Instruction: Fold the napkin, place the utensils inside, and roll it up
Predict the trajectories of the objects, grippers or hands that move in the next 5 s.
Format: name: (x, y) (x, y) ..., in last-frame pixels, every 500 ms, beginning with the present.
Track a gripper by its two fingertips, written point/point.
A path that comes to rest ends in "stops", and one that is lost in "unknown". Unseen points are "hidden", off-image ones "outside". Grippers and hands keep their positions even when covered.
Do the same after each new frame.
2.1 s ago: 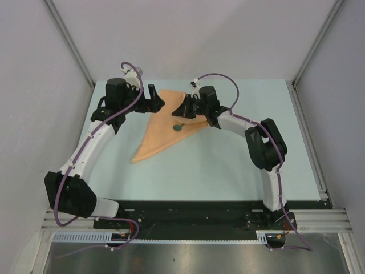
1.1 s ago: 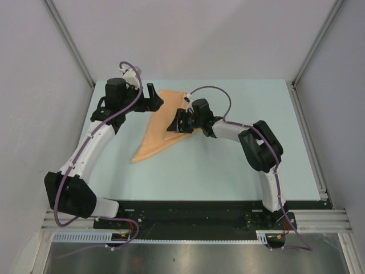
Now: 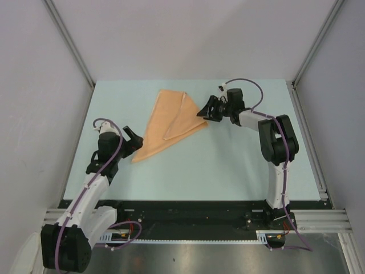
orange cloth napkin: (169, 123) (169, 123) (169, 123) (169, 123) (169, 123) (169, 123) (169, 123) (173, 120) (179, 115) stops
robot's left gripper: (126, 148)/(141, 139) (125, 155)/(138, 144) (130, 157)/(138, 148) (128, 167)/(136, 157) (131, 164)/(135, 157) (132, 163)/(134, 160) (134, 161)/(134, 161) (141, 134)/(141, 134) (192, 112)/(192, 112) (200, 118)/(200, 118) (199, 124)/(207, 126)
robot's right gripper: (197, 115)/(203, 117) (199, 118)/(204, 121) (198, 117)/(204, 120) (198, 109)/(203, 111) (197, 109)/(202, 111) (197, 110)/(202, 112) (197, 112)/(203, 115) (198, 113)/(203, 116) (208, 117)/(213, 120) (214, 121)/(220, 124) (214, 121)/(220, 124)

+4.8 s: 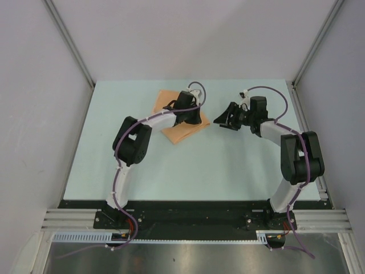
robot's left gripper: (201, 122)/(201, 122) (192, 117)/(207, 119) (152, 114)/(167, 110) (147, 122)/(156, 119) (144, 122)/(153, 119) (144, 122)/(153, 119) (145, 122)/(154, 118) (149, 119)/(157, 116) (153, 116)/(160, 112) (159, 113)/(165, 110) (159, 106)/(166, 103)
robot's right gripper: (214, 121)/(220, 124) (214, 114)/(219, 117) (200, 112)/(206, 113) (197, 118)/(203, 118) (195, 119)/(200, 119) (196, 118)/(196, 118) (200, 122)/(200, 122) (203, 121)/(203, 121) (205, 120)/(205, 120) (203, 117)/(210, 119) (203, 119)/(209, 120)

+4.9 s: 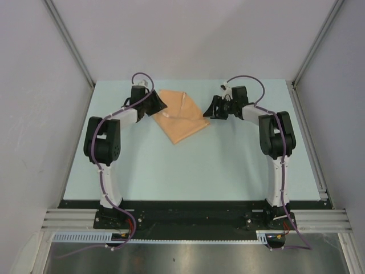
orange cloth napkin: (179, 115) (179, 115) (185, 121) (192, 135) (195, 140) stops
robot's left gripper: (160, 110)/(167, 106) (154, 106)/(162, 101) (151, 132)/(158, 127) (156, 156)/(162, 152) (168, 164)/(172, 161) (171, 163)/(174, 161) (173, 160)/(174, 160) (175, 154)/(175, 154) (174, 156)/(174, 156) stops
robot's right gripper: (203, 116)/(210, 117) (206, 122)/(206, 122) (208, 135)/(208, 135) (213, 160)/(213, 160) (215, 164)/(215, 164) (214, 164)/(214, 164) (214, 162)/(218, 164) (196, 157)/(207, 152) (177, 165)/(186, 156) (182, 162)/(187, 157) (188, 161)/(188, 161)

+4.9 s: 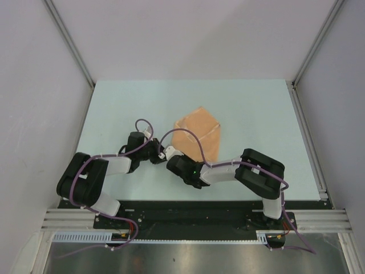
orange cloth napkin: (196, 138) (193, 144) (191, 149) stops
robot's left gripper: (173, 156)/(174, 156) (160, 159)/(166, 155) (154, 162)/(165, 161) (159, 164)/(171, 166) (160, 159)/(173, 158) (162, 161)/(171, 160) (155, 161)/(166, 160) (161, 168)/(172, 168) (167, 171)/(174, 170) (169, 167)/(174, 166) (170, 166)/(170, 166)
robot's right gripper: (188, 161)/(188, 160) (185, 165)/(185, 165) (182, 172)/(182, 172) stops

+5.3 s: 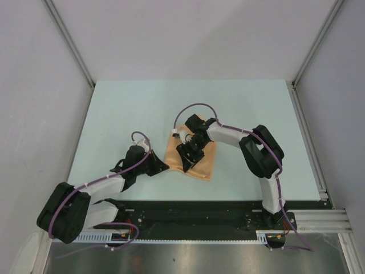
orange cloth napkin: (192, 150) (191, 149) (192, 148) (191, 149) (189, 154) stops
robot's left gripper: (168, 166)/(168, 166) (167, 165)/(167, 165) (166, 165)/(166, 165) (166, 164)/(166, 164) (155, 160)/(163, 156) (149, 162)/(159, 160) (157, 168)/(164, 166) (163, 174)/(169, 173) (169, 168)/(174, 167) (168, 163)/(173, 161) (165, 162)/(170, 159)
robot's right gripper: (185, 171)/(190, 167) (179, 176)/(187, 163) (179, 176)/(186, 164) (182, 169)/(182, 169) (175, 174)/(175, 174) stops

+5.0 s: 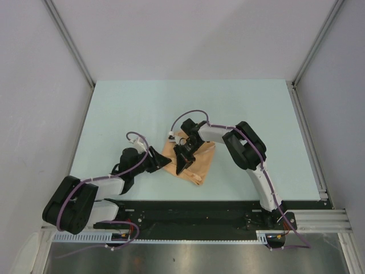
robot's left gripper: (165, 162)/(170, 159) (161, 161)/(167, 159) (155, 161)/(166, 158) (158, 162)/(168, 160) (161, 161)/(166, 160) (165, 160)/(165, 160) (166, 159)/(166, 159) (166, 159)/(166, 159) (166, 159)/(166, 159) (164, 159)/(169, 158) (149, 154)/(163, 149)
robot's right gripper: (178, 174)/(178, 174) (177, 174)/(177, 174) (177, 174)/(177, 174) (177, 174)/(177, 174) (177, 174)/(177, 174) (175, 172)/(178, 173) (177, 165)/(183, 158) (167, 175)/(172, 165) (171, 173)/(175, 164) (174, 168)/(174, 168) (175, 174)/(175, 174)

